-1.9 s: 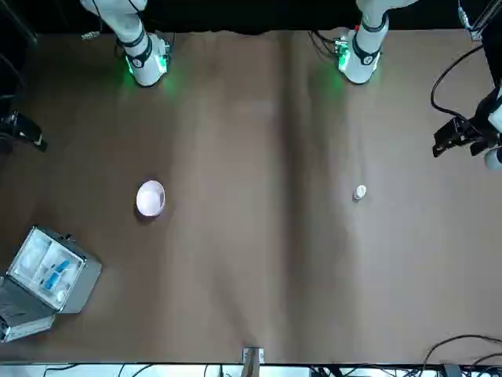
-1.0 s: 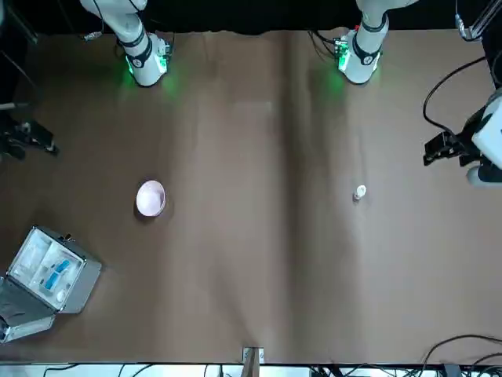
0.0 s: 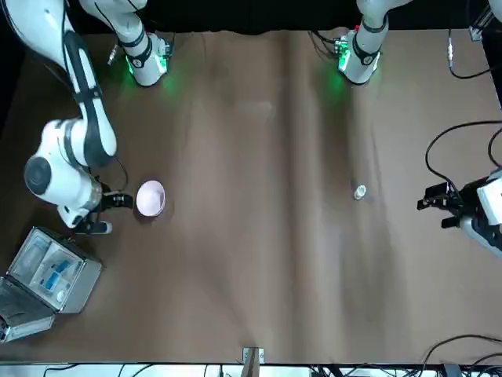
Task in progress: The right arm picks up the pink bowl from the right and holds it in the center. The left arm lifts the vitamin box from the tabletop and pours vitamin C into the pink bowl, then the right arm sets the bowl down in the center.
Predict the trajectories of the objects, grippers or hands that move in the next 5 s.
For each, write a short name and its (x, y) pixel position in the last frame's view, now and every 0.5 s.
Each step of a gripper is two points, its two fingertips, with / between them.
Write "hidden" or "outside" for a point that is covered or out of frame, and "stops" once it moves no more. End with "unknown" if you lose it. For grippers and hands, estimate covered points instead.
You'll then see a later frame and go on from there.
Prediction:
pink bowl: (151, 199) (151, 199) (151, 199) (151, 199) (151, 199) (153, 200) (158, 204) (171, 201) (189, 194) (207, 189) (225, 192)
left gripper: (132, 207)/(133, 200) (136, 207)/(137, 201) (139, 206)/(141, 202) (140, 205)/(142, 201) (141, 205)/(143, 201) (144, 206)/(146, 201) (149, 209)/(151, 203) (161, 205)/(164, 200) (179, 198)/(182, 192) (197, 193)/(201, 187) (214, 196)/(219, 189)
right gripper: (418, 202)/(417, 209) (413, 201)/(417, 225) (407, 197)/(413, 230) (398, 187)/(402, 219) (389, 177)/(390, 209) (380, 173)/(380, 203) (371, 174)/(370, 202) (364, 177)/(363, 201) (360, 180)/(358, 200) (356, 184)/(353, 200) (353, 190)/(351, 205)

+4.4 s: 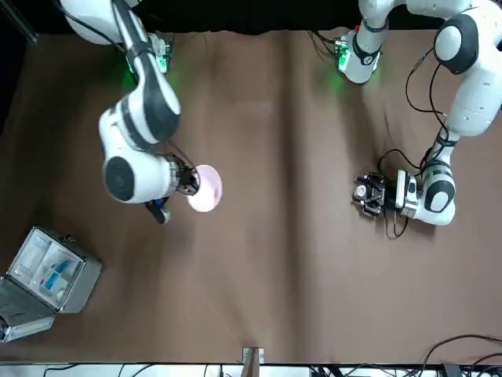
pink bowl: (204, 188) (222, 191) (240, 194) (257, 197) (261, 195) (264, 193) stops
small white vitamin bottle: (359, 192) (357, 197) (354, 202) (350, 206) (330, 207) (310, 206) (289, 198) (285, 197) (281, 197) (276, 197) (271, 199)
left gripper: (193, 192)/(197, 186) (211, 195)/(215, 189) (229, 198)/(233, 192) (246, 200)/(250, 194) (250, 198)/(254, 192) (253, 197)/(257, 191) stops
right gripper: (356, 183)/(354, 200) (353, 189)/(351, 204) (351, 195)/(348, 208) (347, 200)/(345, 212) (327, 203)/(324, 214) (307, 204)/(304, 214) (285, 196)/(282, 206) (283, 196)/(279, 205) (280, 195)/(276, 204) (274, 194)/(270, 204) (270, 196)/(265, 205)

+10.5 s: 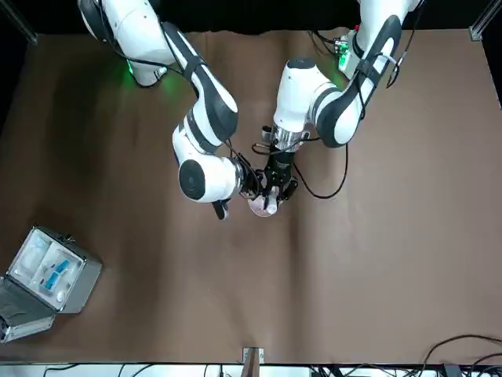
small white vitamin bottle: (272, 200) (274, 201) (276, 200) (278, 200) (280, 199) (281, 199) (282, 200) (283, 198) (281, 189) (278, 179) (306, 182)
right gripper: (278, 202)/(265, 206) (280, 202)/(267, 207) (282, 200)/(269, 206) (284, 199)/(271, 204) (285, 197)/(273, 203) (285, 198)/(275, 205) (284, 199)/(277, 206) (285, 199)/(278, 205) (280, 185)/(277, 197) (275, 171)/(275, 188) (303, 173)/(301, 191)

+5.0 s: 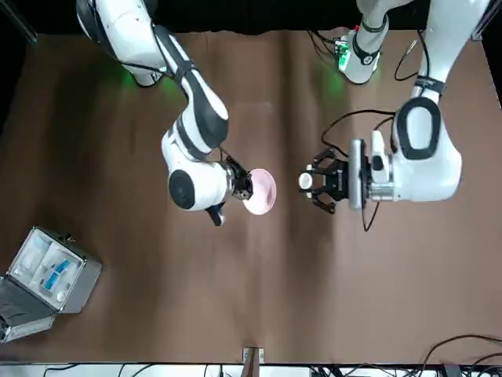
pink bowl: (260, 192) (234, 203) (229, 215) (226, 226) (237, 221) (251, 212) (255, 210) (257, 210) stops
small white vitamin bottle: (306, 182) (342, 197) (353, 206) (363, 215) (364, 220) (363, 224) stops
left gripper: (248, 198)/(253, 192) (220, 212)/(225, 206) (216, 220)/(220, 213) (213, 227)/(217, 221) (226, 222)/(230, 216) (244, 213)/(247, 209) (247, 211)/(250, 206) (249, 208)/(252, 203) (233, 205)/(236, 199) (164, 200)/(167, 193) (113, 192)/(115, 185)
right gripper: (303, 173)/(301, 191) (337, 188)/(336, 206) (349, 199)/(348, 214) (358, 208)/(358, 222) (360, 214)/(359, 227) (359, 218)/(359, 230) (362, 217)/(362, 236) (364, 215)/(366, 242) (366, 213)/(368, 245) (366, 206)/(368, 243) (367, 202)/(368, 241)

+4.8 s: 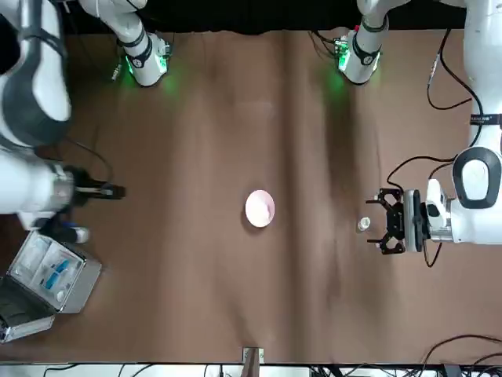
left gripper: (123, 197)/(125, 189) (97, 185)/(99, 178) (70, 173)/(73, 166) (46, 161)/(49, 154) (53, 154)/(56, 148) (60, 148)/(63, 141) (57, 137)/(60, 130) (56, 130)/(59, 123) (58, 130)/(61, 123) (54, 130)/(58, 124) (47, 130)/(51, 124)
right gripper: (366, 202)/(367, 241) (367, 202)/(371, 241) (367, 201)/(374, 241) (368, 201)/(377, 240) (374, 201)/(378, 226) (379, 202)/(378, 211) (379, 208)/(380, 216) (390, 204)/(392, 212) (391, 193)/(393, 201) (400, 187)/(402, 195) (413, 172)/(415, 181)

